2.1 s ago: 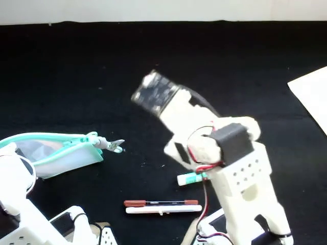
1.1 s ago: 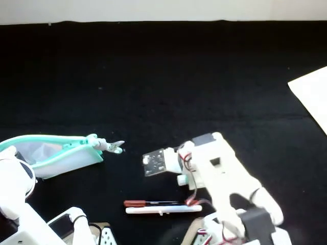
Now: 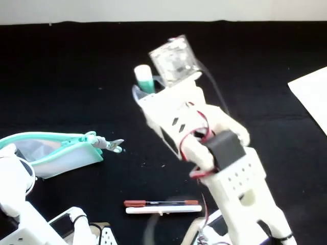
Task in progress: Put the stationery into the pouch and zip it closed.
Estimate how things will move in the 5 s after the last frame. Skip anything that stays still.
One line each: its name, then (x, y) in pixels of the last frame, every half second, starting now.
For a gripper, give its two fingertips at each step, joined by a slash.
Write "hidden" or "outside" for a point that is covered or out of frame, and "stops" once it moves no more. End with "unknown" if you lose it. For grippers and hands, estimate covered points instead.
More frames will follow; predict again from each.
green and white glue stick: (147, 85) (89, 97) (48, 125) (35, 130) (32, 131) hidden hidden (54, 164) stops
white pen: (163, 209) (163, 209) (163, 209) (163, 209) (163, 209) (163, 209) (163, 209) (163, 209) (162, 213) (160, 216) (158, 212)
right gripper: (134, 87)/(155, 77) (73, 100)/(97, 85) (34, 129)/(54, 112) (22, 135)/(40, 118) (22, 132)/(42, 111) (50, 138)/(72, 111) (109, 162)/(124, 137) (169, 187)/(176, 162) (164, 199)/(168, 180) (159, 211)/(160, 198) (155, 215)/(154, 206)

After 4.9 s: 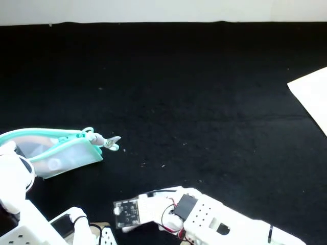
red-capped black marker: hidden hidden (154, 130) (149, 100) (134, 87) (120, 75) (58, 87) (10, 100) (14, 112) hidden hidden
white pen: (159, 218) (153, 180) (148, 133) (143, 124) (134, 165) (125, 205) stops
right gripper: (155, 221)/(154, 212) (152, 183)/(155, 173) (148, 138)/(156, 129) (141, 108)/(151, 100) (126, 91)/(138, 84) (111, 74)/(125, 68) (49, 85)/(61, 78) (0, 96)/(10, 89) (1, 109)/(10, 100) (15, 117)/(31, 102) (28, 119)/(51, 97)

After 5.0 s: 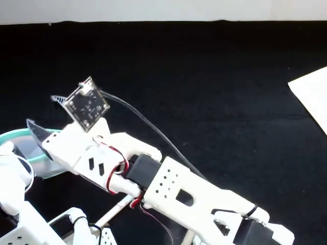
red-capped black marker: hidden (48, 150) (48, 150) (48, 150) (33, 156) (48, 150) (46, 151) (45, 153) hidden hidden hidden
right gripper: (28, 119)/(51, 97) (60, 85)/(87, 72) (60, 100)/(86, 86) (53, 119)/(79, 104) (28, 156)/(49, 140) (38, 136)/(59, 127) (43, 129)/(65, 113) (47, 122)/(72, 100) (53, 140)/(60, 132) (145, 136)/(158, 120) (145, 173)/(149, 147)

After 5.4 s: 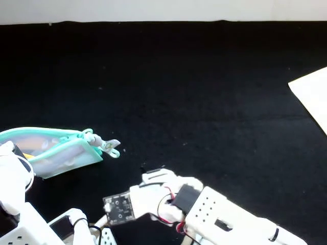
white pen: (123, 204) (123, 204) (122, 207) (137, 180) (147, 164) (154, 114) (156, 50) (114, 35) (25, 60) (20, 111) (22, 127)
right gripper: (145, 203)/(142, 168) (138, 203)/(129, 176) (133, 205)/(130, 195) (152, 184)/(151, 176) (159, 173)/(162, 165) (156, 133)/(166, 127) (144, 80)/(161, 76) (103, 69)/(121, 63) (29, 94)/(43, 84) (23, 130)/(33, 120) (27, 143)/(37, 132)

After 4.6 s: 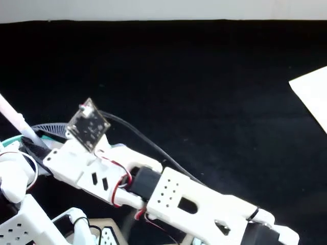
white pen: (18, 121) (22, 129) (28, 133) (28, 131) hidden (62, 163) stops
right gripper: (22, 137)/(31, 128) (29, 144)/(38, 133) (37, 141)/(46, 122) (43, 137)/(54, 119) (68, 120)/(80, 106) (117, 97)/(132, 88) (137, 137)/(149, 123) (122, 156)/(133, 140) (113, 158)/(125, 142) (107, 157)/(122, 141) (104, 152)/(120, 139)

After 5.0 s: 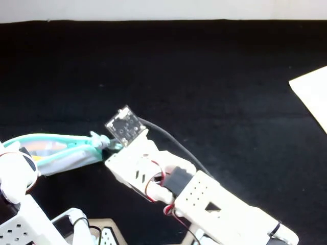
translucent mint zipper pouch: (52, 153) (52, 153) (52, 153) (57, 149) (91, 148) (117, 145) (138, 139) (128, 125) (111, 109) (108, 110) (125, 117)
left gripper: (30, 157)/(28, 162) (30, 157)/(28, 162) (30, 157)/(28, 162) (34, 150)/(31, 156) (76, 142)/(71, 147) (110, 133)/(105, 137) (140, 122)/(134, 122) (133, 99)/(126, 98) (116, 73)/(108, 73) (97, 72)/(74, 72) (85, 98)/(51, 101)
right gripper: (104, 152)/(120, 139) (104, 153)/(113, 144) (117, 155)/(121, 146) (122, 132)/(130, 124) (145, 125)/(156, 116) (174, 117)/(186, 108) (156, 78)/(169, 68) (134, 48)/(147, 39) (114, 23)/(127, 15) (97, 18)/(109, 9) (94, 11)/(106, 2)

